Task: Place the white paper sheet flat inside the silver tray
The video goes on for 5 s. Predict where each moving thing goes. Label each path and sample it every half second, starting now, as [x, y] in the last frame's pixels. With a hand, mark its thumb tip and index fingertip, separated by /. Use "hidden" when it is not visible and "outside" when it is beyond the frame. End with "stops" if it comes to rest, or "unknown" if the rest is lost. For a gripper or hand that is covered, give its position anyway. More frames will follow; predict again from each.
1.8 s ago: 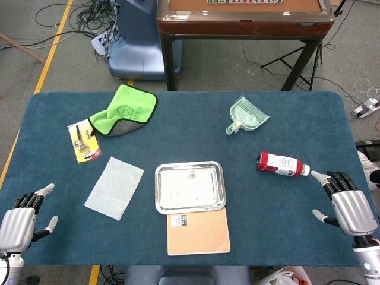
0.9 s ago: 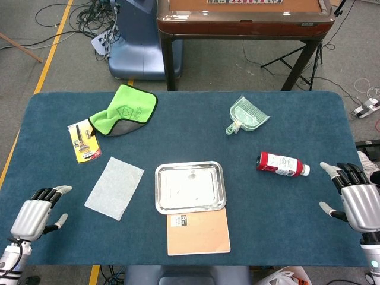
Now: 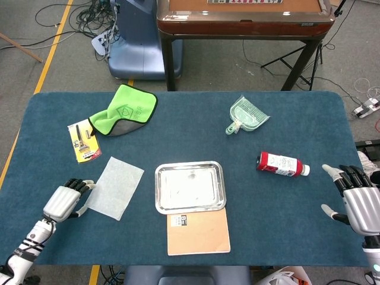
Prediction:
white paper sheet: [115, 188] [115, 188] [115, 188] [116, 188] [117, 187] [118, 186] [118, 186] [121, 184] [124, 182] [127, 178] [135, 172]
left robot hand: [87, 207]/[95, 186] [87, 207]/[95, 188] [88, 207]/[95, 188] [90, 206]/[97, 187] [91, 205]/[99, 186] [92, 204]/[101, 186] [93, 204]/[101, 186] [97, 201]/[103, 185] [104, 196]/[106, 186] [110, 190]/[108, 184] [121, 180]/[116, 177]
right robot hand: [322, 205]/[323, 166] [324, 206]/[324, 166] [325, 207]/[326, 167] [326, 208]/[329, 168] [328, 209]/[331, 169] [329, 209]/[332, 169] [330, 210]/[333, 170] [331, 210]/[334, 170] stops

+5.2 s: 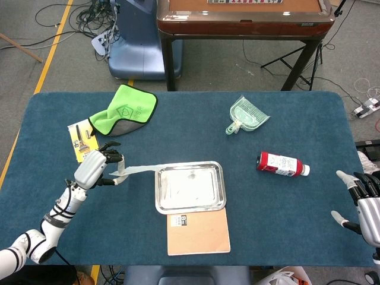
white paper sheet: [140, 170] [164, 174] [185, 189] [189, 194] [195, 197] [188, 191] [179, 190] [183, 187] [185, 182] [182, 179] [177, 178]
left robot hand: [126, 176]/[122, 173] [159, 181]/[154, 179] [184, 199]/[178, 198] [185, 212]/[179, 207] [194, 217]/[190, 213] [185, 211]/[184, 207] [178, 210]/[179, 208] [178, 205]/[179, 204] [175, 194]/[176, 193] [171, 181]/[177, 175] [163, 169]/[170, 161]

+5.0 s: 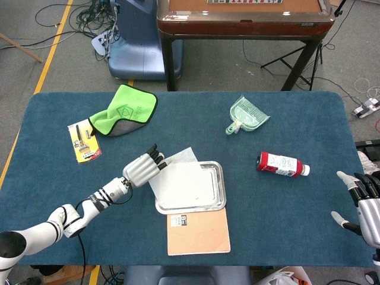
white paper sheet: [177, 178] [176, 178] [176, 178] [176, 178] [176, 177] [175, 179] [179, 184] [185, 190] [186, 188] [186, 188] [189, 191]
left robot hand: [163, 169]/[170, 161] [158, 169]/[165, 150] [160, 179]/[171, 151] [164, 194]/[179, 169] [175, 196]/[185, 172] [181, 200]/[189, 179] [186, 207]/[194, 188] [190, 213]/[198, 194] [186, 209]/[193, 189] [170, 210]/[177, 190] [176, 211]/[183, 193]

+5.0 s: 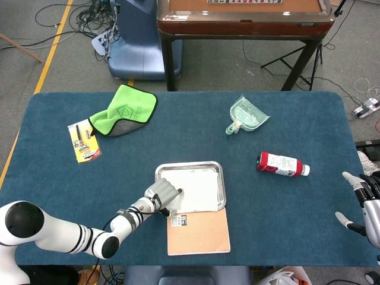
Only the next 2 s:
left robot hand: [176, 211]/[183, 193] [176, 207]/[182, 189] [174, 205]/[180, 185] [149, 186]/[158, 163] [113, 175]/[120, 145]
right robot hand: [336, 213]/[343, 173] [337, 213]/[344, 173] [338, 213]/[345, 173] [335, 211]/[340, 171] [328, 210]/[332, 170]

